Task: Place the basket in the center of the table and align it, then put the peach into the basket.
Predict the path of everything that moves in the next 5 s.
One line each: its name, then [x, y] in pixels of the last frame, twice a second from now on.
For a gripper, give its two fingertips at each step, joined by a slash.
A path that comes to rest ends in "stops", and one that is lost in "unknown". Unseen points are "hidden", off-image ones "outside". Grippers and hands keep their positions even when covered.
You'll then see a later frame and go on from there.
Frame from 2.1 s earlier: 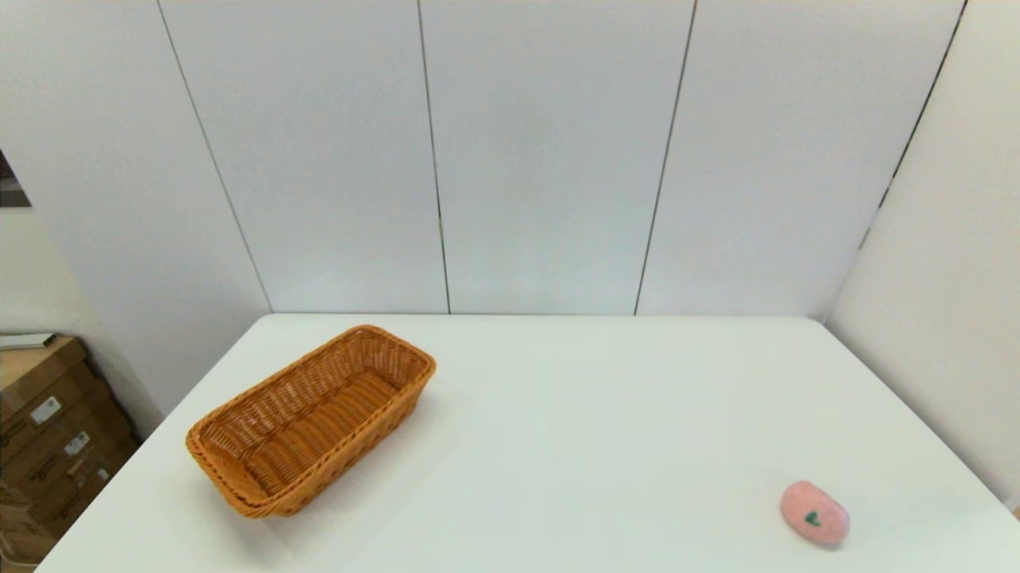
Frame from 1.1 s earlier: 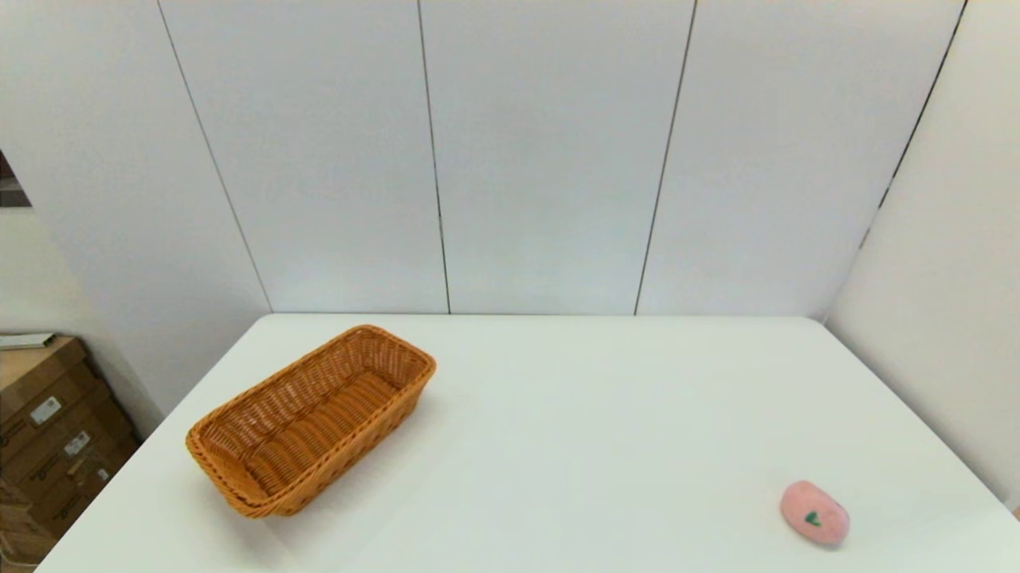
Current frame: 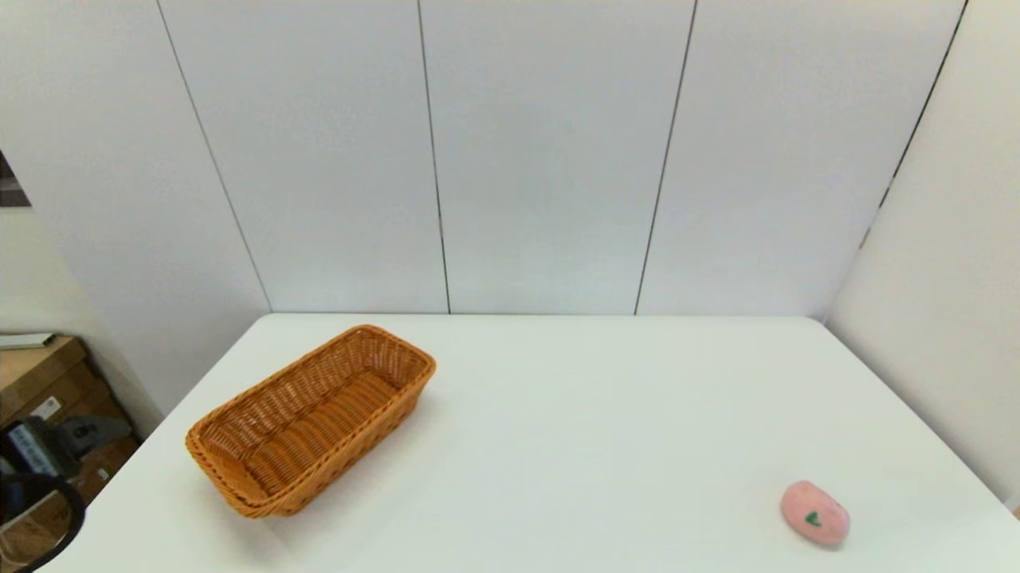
brown wicker basket: [312, 420] [312, 420] [312, 420] [312, 417] [312, 414] [327, 405] [399, 392] [513, 415] [550, 458] [544, 475] [539, 479]
left gripper: [132, 427]/[32, 509] [239, 462]/[146, 543] [278, 450]/[201, 529] [272, 450]/[216, 509] [259, 452]/[224, 488] [264, 444]/[242, 464] [323, 419]/[301, 437] [414, 421]/[392, 434] [449, 445]/[426, 455] [446, 457]/[422, 466] [442, 462]/[418, 471]

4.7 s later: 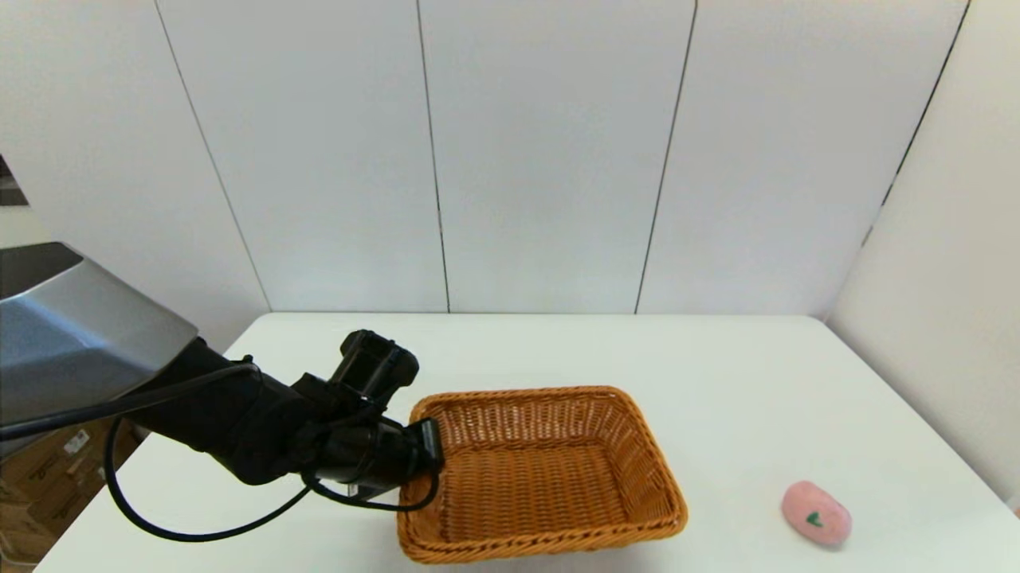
left gripper: [441, 458]/[418, 468] [443, 466]/[419, 474] [444, 469]/[418, 476] [445, 471]/[418, 477] [454, 460]/[401, 468] [435, 390]/[369, 395] [353, 328]/[276, 331] [164, 360]/[80, 367] [83, 466]/[3, 490] outside outside

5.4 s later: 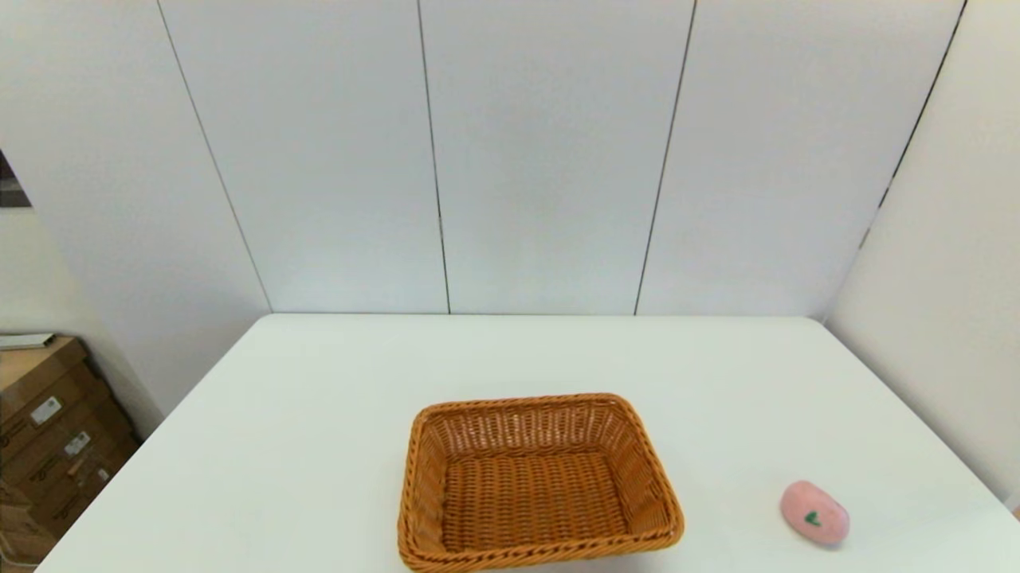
pink plush peach: [814, 514] [814, 514] [814, 514] [814, 514] [811, 509] [806, 501] [777, 449] [729, 423] [667, 440] [604, 457] [565, 490]
right gripper: outside outside [849, 520]/[943, 503] [796, 507]/[877, 482] [780, 496]/[841, 473] [793, 487]/[832, 473] [767, 440]/[804, 433] [716, 418]/[754, 411] [650, 438]/[687, 422] [584, 458]/[621, 432] [575, 456]/[624, 424]

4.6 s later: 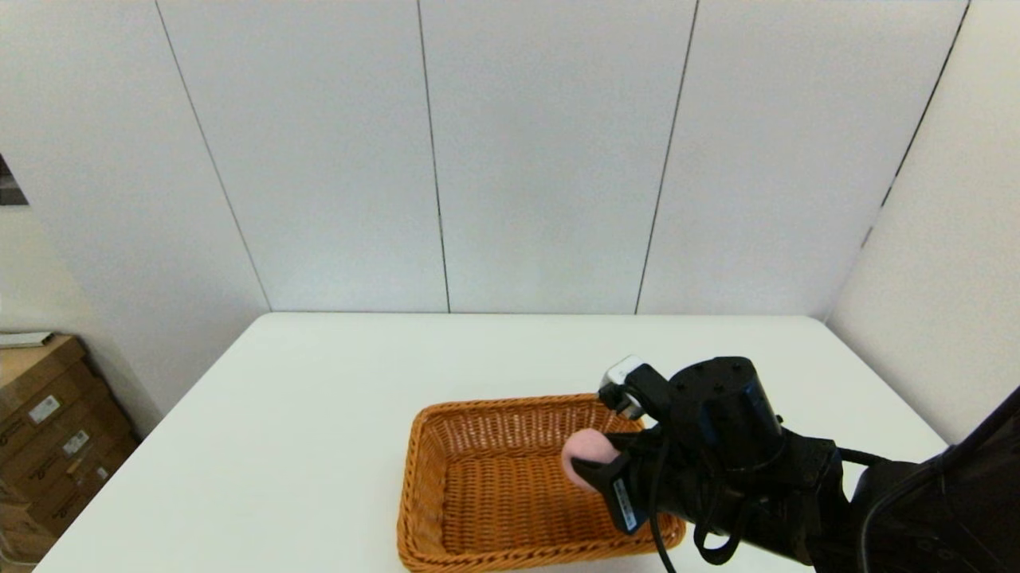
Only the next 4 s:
pink plush peach: [591, 460] [561, 495] stops
right gripper: [571, 462]/[607, 435] [582, 448]/[635, 416] [693, 364]/[774, 342] [854, 392]/[967, 353] outside outside outside outside outside

